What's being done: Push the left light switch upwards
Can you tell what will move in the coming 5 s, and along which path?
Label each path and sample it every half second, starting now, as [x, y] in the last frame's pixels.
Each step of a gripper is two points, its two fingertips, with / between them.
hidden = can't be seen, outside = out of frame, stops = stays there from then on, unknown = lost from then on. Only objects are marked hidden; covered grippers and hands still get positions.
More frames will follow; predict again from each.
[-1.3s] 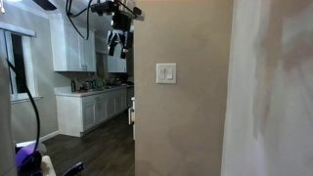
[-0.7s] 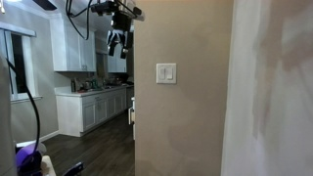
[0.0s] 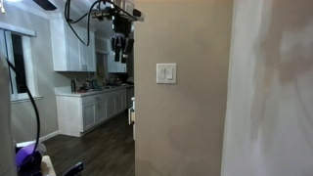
gripper: [124, 63]/[117, 62] [141, 69]/[140, 69] [156, 76]/[156, 76] [161, 76]/[161, 76] [163, 75]/[162, 75] [167, 72]/[167, 72] [168, 72]/[168, 72] [165, 73]/[165, 73] [160, 71]/[160, 71] [159, 69]/[159, 69] [159, 72]/[159, 72]

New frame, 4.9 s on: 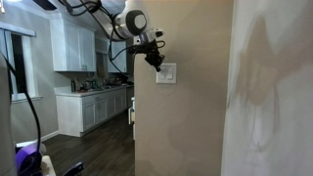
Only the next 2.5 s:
gripper: [159, 71]/[159, 71] [162, 73]/[162, 73] [162, 72]/[162, 72] [162, 74]/[162, 74] [163, 75]/[163, 75] [165, 76]/[162, 76]

